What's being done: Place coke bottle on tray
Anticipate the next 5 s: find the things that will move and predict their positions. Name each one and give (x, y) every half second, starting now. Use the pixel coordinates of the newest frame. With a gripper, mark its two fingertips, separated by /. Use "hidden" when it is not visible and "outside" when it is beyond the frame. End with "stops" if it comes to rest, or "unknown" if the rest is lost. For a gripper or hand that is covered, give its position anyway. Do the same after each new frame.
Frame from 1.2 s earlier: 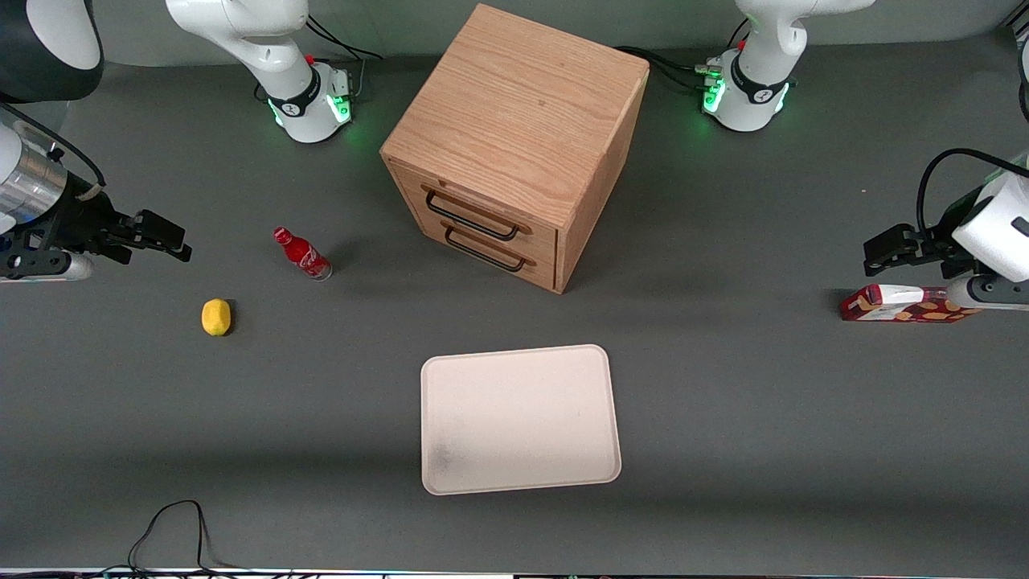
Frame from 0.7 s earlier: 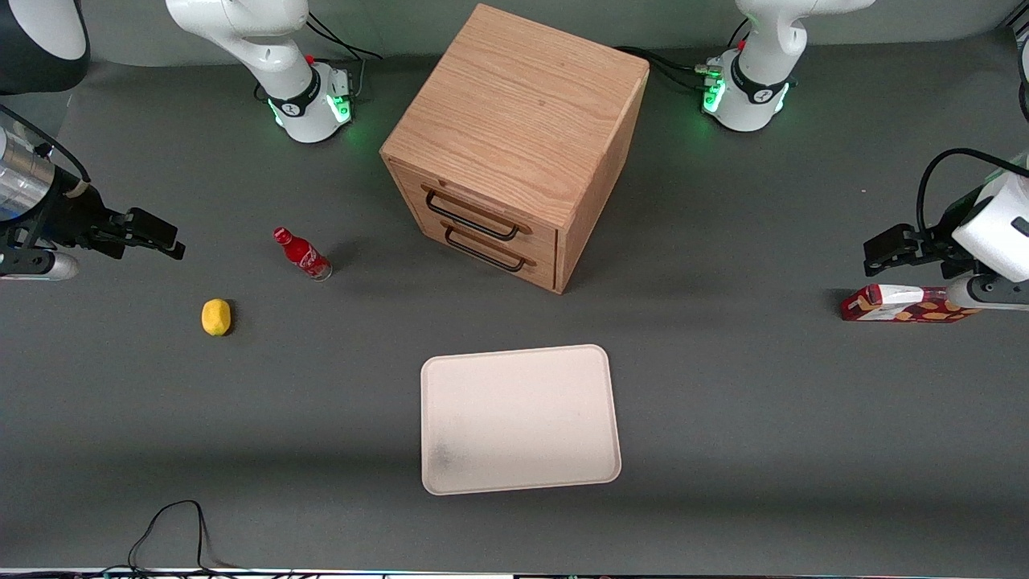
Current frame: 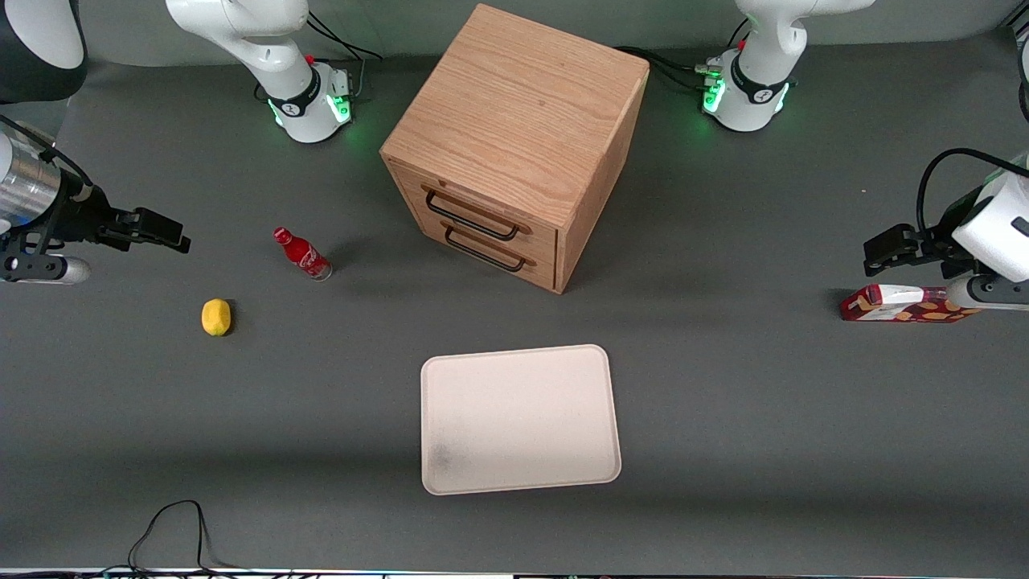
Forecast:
red coke bottle: (306, 256) (306, 256) (306, 256) (306, 256) (306, 256) (306, 256) (306, 256) (306, 256) (306, 256) (289, 260) (246, 270)
gripper: (132, 246)/(186, 248) (156, 234)/(213, 232) (176, 176)/(232, 173) (214, 195)/(264, 193) (248, 229)/(293, 228) (266, 240)/(309, 238) (268, 239)/(310, 236) (273, 239)/(308, 236) (283, 238)/(297, 237) (276, 239)/(290, 237) (214, 241)/(232, 239)

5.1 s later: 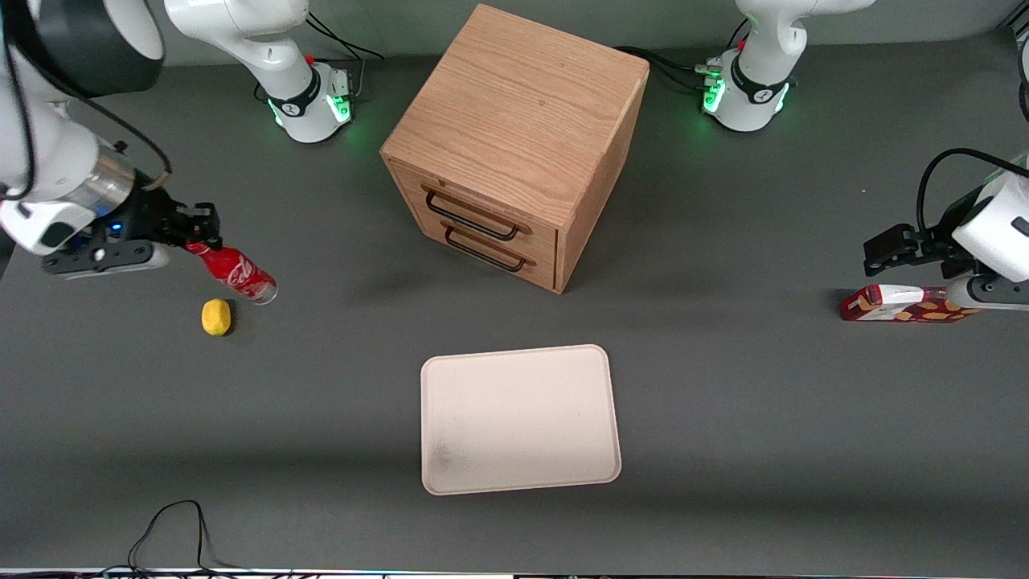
red coke bottle: (236, 272) (257, 329) (304, 387) (399, 435) (426, 437) (437, 440) (439, 448) stops
gripper: (200, 248)/(219, 245) (177, 301)/(198, 298) (277, 372)/(296, 371) (377, 414)/(395, 413) (403, 416)/(420, 415) (416, 419)/(432, 418) (403, 424)/(443, 422) (397, 424)/(447, 422) (374, 428)/(425, 427) (280, 383)/(335, 379) (159, 274)/(217, 271)

